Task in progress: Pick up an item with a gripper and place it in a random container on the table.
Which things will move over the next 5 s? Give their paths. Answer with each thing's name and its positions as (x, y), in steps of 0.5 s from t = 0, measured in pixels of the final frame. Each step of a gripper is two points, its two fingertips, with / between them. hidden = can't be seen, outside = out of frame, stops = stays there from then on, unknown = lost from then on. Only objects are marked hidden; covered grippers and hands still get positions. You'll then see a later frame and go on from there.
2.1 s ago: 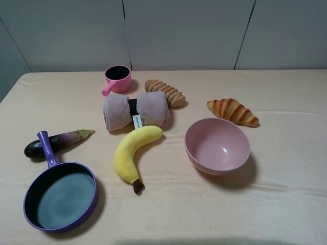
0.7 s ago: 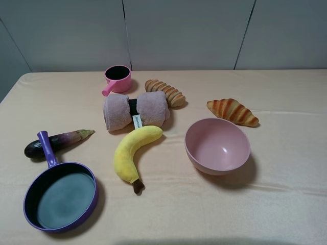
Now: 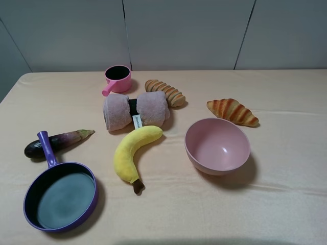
black robot gripper: outside outside outside outside outside (300, 74)/(290, 71) (244, 55)/(234, 56) (207, 45)/(200, 50) (181, 53)/(177, 59) (156, 77)/(154, 78) (141, 97)/(140, 91)

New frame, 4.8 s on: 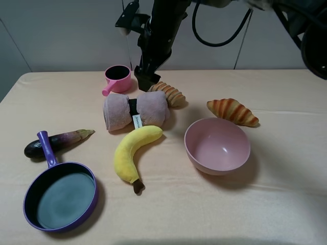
rolled mauve towel with black band: (136, 111) (136, 111) (136, 111) (136, 109) (136, 107) (135, 105) (138, 88) (142, 70) (167, 67) (202, 85) (215, 104)
black robot gripper: (145, 88)/(143, 85) (135, 110)/(136, 98) (132, 120)/(135, 105) (133, 118)/(135, 105) (133, 116)/(135, 106) (134, 114)/(135, 107) (136, 98)/(137, 92) (139, 80)/(140, 75) (165, 79)/(165, 73) (199, 97)/(198, 90) (212, 116)/(211, 108)

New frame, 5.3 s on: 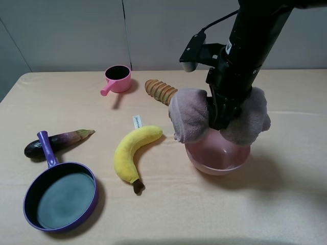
rolled mauve towel with black band: (220, 116) (219, 127) (218, 129) (219, 135) (218, 139) (218, 139) stops
black robot gripper: (216, 128)/(215, 118) (217, 139)/(215, 130) (216, 142)/(215, 132) (218, 150)/(217, 139) (218, 155)/(217, 144) (218, 155)/(217, 143) (216, 158)/(214, 141) (214, 159)/(213, 140) (218, 155)/(216, 140) (250, 154)/(244, 147) (290, 161)/(284, 154)

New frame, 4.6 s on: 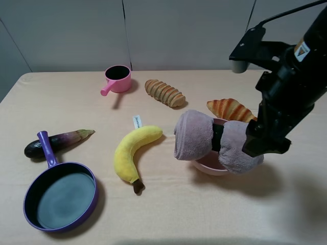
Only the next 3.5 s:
black robot gripper: (254, 154)/(248, 148) (295, 162)/(289, 155) (326, 168)/(320, 161) outside outside outside outside outside

